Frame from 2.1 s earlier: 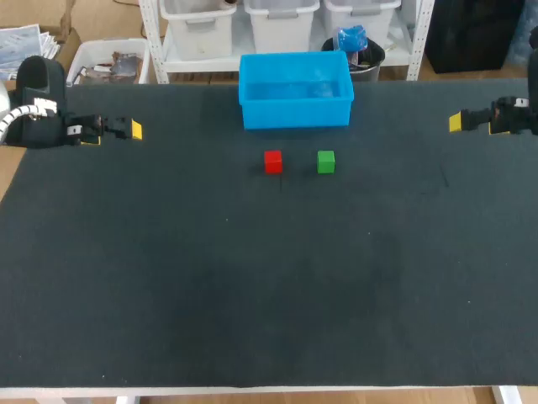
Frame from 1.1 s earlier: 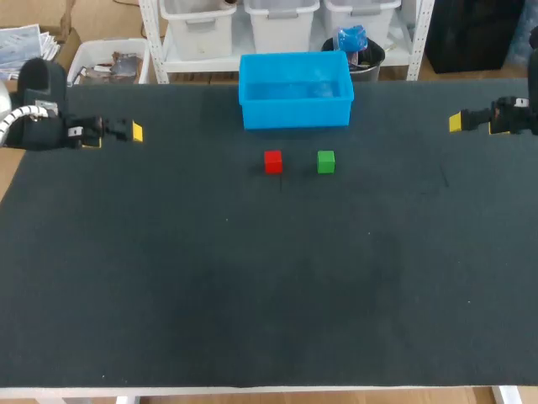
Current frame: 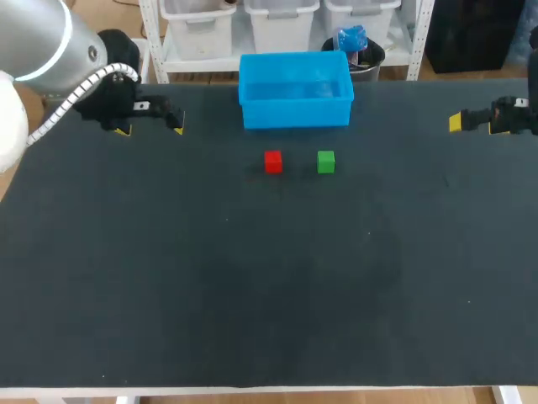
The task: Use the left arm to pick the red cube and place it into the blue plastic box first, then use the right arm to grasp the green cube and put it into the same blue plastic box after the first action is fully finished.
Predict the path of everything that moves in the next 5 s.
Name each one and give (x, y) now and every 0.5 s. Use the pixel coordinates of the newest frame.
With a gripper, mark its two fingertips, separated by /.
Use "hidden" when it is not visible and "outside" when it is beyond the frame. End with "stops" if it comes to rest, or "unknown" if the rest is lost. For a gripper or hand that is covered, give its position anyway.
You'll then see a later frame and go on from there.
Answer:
robot's left gripper: (128, 131)/(176, 130) (140, 131)/(189, 134) (190, 128)/(239, 128) (194, 126)/(243, 125) (204, 124)/(254, 123) (235, 126)/(285, 125) (242, 133)/(292, 130) (244, 150)/(292, 148) (242, 158)/(288, 156) (241, 160)/(287, 157) (246, 163)/(290, 160)

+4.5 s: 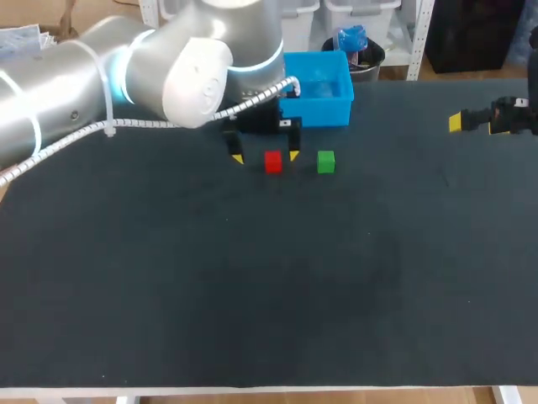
red cube: (273, 162) (273, 162) (273, 162) (273, 162) (274, 148) (272, 116) (263, 100) (259, 94) (263, 86) (266, 77) (273, 64)
robot's left gripper: (241, 160)/(287, 157) (246, 163)/(290, 160) (246, 161)/(290, 159) (260, 161)/(281, 160) (266, 153)/(281, 153) (263, 104)/(279, 105) (256, 103)/(272, 104) (251, 87)/(266, 89) (251, 87)/(266, 89) (260, 73)/(275, 75) (268, 59)/(282, 61)

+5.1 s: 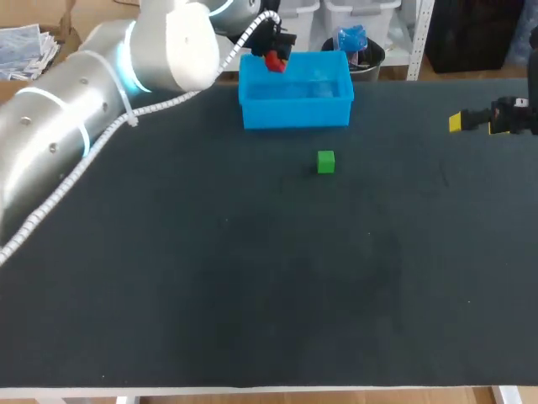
red cube: (275, 61) (282, 70) (286, 84) (289, 98) stops
robot's left gripper: (270, 58)/(284, 60) (278, 66)/(291, 68) (279, 76)/(292, 78) (275, 80)/(298, 83) (273, 61)/(311, 68) (266, 52)/(306, 60) (246, 66)/(286, 74) (217, 106)/(258, 114) (198, 137)/(238, 146) (190, 142)/(228, 153) (190, 142)/(229, 154)

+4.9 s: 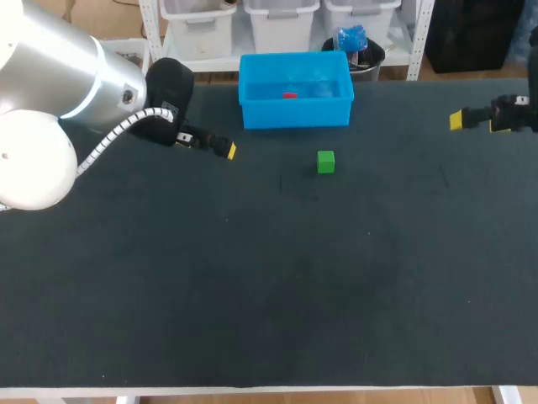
robot's right gripper: (454, 125)/(491, 128) (390, 106)/(433, 103) (377, 100)/(423, 95) (377, 102)/(423, 96) (345, 113)/(394, 112) (327, 117)/(375, 120) (327, 122)/(376, 128) (315, 138)/(364, 139) (312, 149)/(360, 150) (311, 162)/(357, 161) (306, 165)/(350, 162)

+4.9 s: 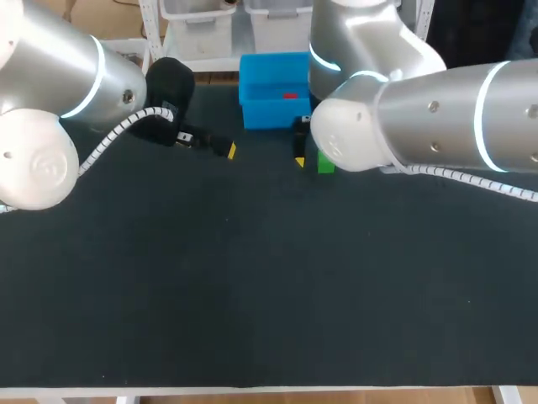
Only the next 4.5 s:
green cube: (325, 162) (325, 162) (326, 158) (328, 126) (329, 105) (331, 101) (334, 98) (331, 80) (326, 69) (323, 70)
robot's right gripper: (306, 164)/(351, 162) (307, 166)/(351, 163) (321, 168)/(337, 167) (320, 137)/(336, 137) (321, 99)/(339, 99) (320, 102)/(337, 103) (325, 101)/(341, 102) (322, 83)/(338, 85) (317, 70)/(332, 72) (313, 72)/(327, 74)

